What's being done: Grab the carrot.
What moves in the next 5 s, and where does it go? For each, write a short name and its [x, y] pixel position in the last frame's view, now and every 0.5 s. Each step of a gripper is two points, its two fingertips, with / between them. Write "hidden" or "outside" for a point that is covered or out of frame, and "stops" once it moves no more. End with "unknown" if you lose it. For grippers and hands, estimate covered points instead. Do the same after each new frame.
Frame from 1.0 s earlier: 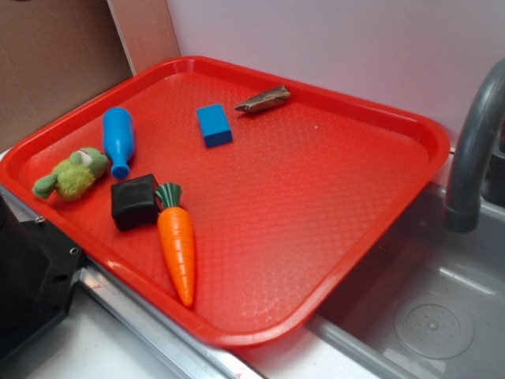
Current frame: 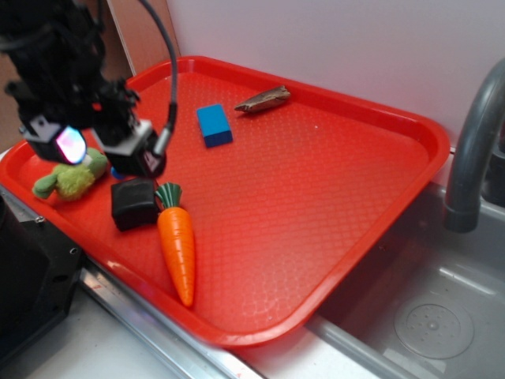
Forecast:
orange toy carrot: [178, 242] [197, 231] [243, 208] [264, 194] [254, 204] [232, 233] [208, 281] [203, 284] stops
black block: [135, 202] [137, 203] [143, 201] [152, 192] stops
robot's right gripper: [81, 152]/[143, 160] [122, 216]/[175, 230] [143, 219]/[196, 237] [138, 97]/[154, 126] [218, 87]/[200, 124] [254, 138]/[204, 175] [256, 137]/[205, 174] [284, 182]/[240, 230] [296, 209]/[240, 261] [238, 227]/[189, 288] [212, 255]/[166, 319]

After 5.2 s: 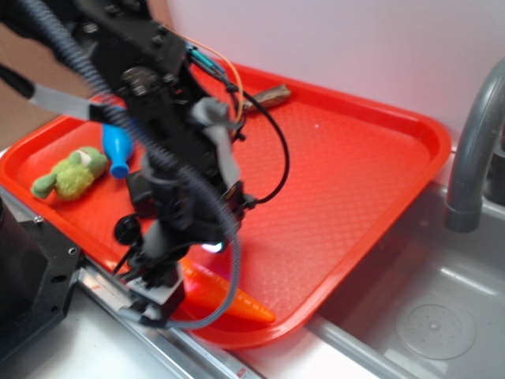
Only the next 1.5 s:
orange toy carrot: [200, 285] [228, 257] [242, 237] [184, 166]
robot's right gripper: [226, 254]/[181, 314] [255, 250]/[213, 302] [280, 256]/[254, 295] [235, 197]/[209, 228]

